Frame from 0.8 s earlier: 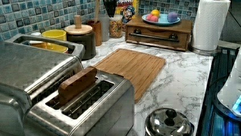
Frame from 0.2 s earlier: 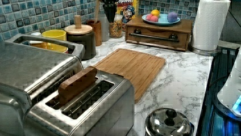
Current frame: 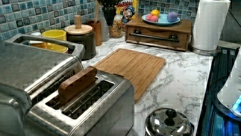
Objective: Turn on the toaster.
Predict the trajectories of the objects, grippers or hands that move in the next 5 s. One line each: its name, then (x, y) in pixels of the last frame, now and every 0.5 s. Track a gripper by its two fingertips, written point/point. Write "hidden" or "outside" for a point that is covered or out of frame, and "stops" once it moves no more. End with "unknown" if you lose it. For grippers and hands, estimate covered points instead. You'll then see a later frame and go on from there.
brown toy bread slice: (78, 87) (78, 87) (78, 87) (78, 87) (78, 87) (78, 87) (78, 90) (78, 94) (78, 100) stops
black robot gripper: (109, 26)/(111, 25) (112, 36)/(114, 35) (119, 46)/(120, 45) (125, 55)/(127, 54) (113, 60)/(115, 59) (115, 73)/(117, 72) (116, 80)/(118, 79) (115, 84)/(117, 83) (116, 94)/(118, 93) stops

